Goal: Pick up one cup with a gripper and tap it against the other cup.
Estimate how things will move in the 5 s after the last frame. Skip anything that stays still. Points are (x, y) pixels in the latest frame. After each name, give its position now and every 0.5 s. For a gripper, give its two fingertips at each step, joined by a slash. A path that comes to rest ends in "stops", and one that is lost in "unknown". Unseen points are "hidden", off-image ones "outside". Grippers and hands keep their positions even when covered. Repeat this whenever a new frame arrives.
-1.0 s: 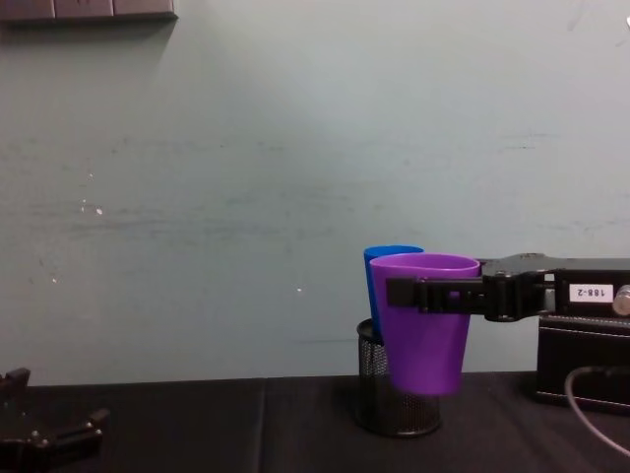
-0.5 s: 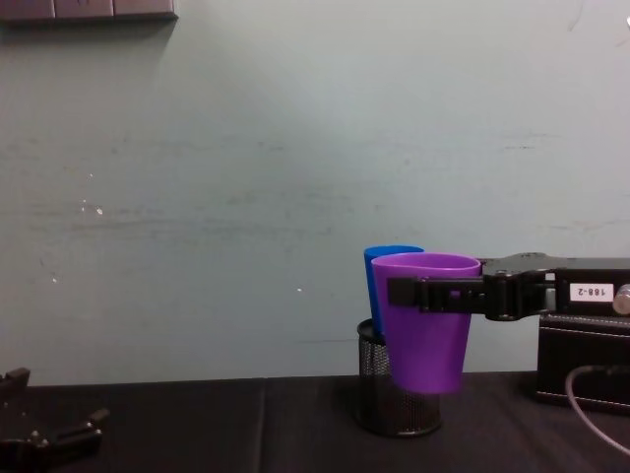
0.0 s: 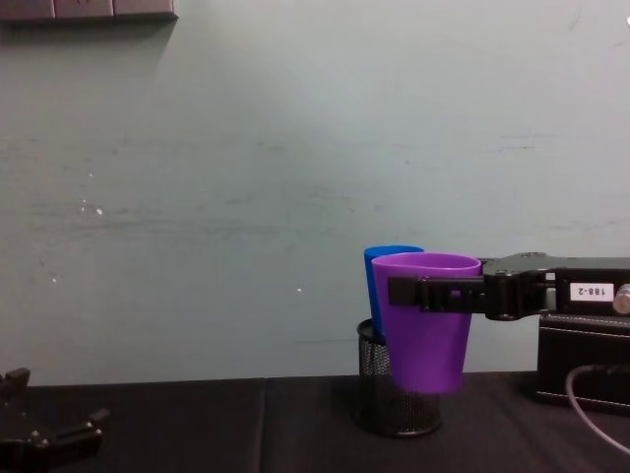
purple cup: (427, 321) (408, 369) (431, 446) (435, 471) (437, 471) (438, 471) stops
robot's right gripper: (391, 291)/(422, 275) (371, 334)/(401, 313) (396, 426)/(426, 395) outside/(429, 438) outside/(434, 454) outside/(434, 464) outside/(434, 464) outside/(433, 466) outside/(436, 464) outside/(441, 460) (403, 444)/(446, 400)

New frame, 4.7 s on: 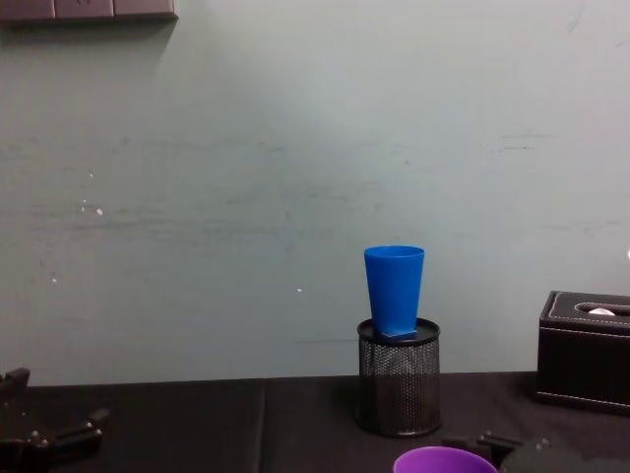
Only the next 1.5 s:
robot's right gripper: outside/(441, 451) (420, 385)/(467, 351) (517, 367)/(592, 350) (527, 376)/(604, 358)

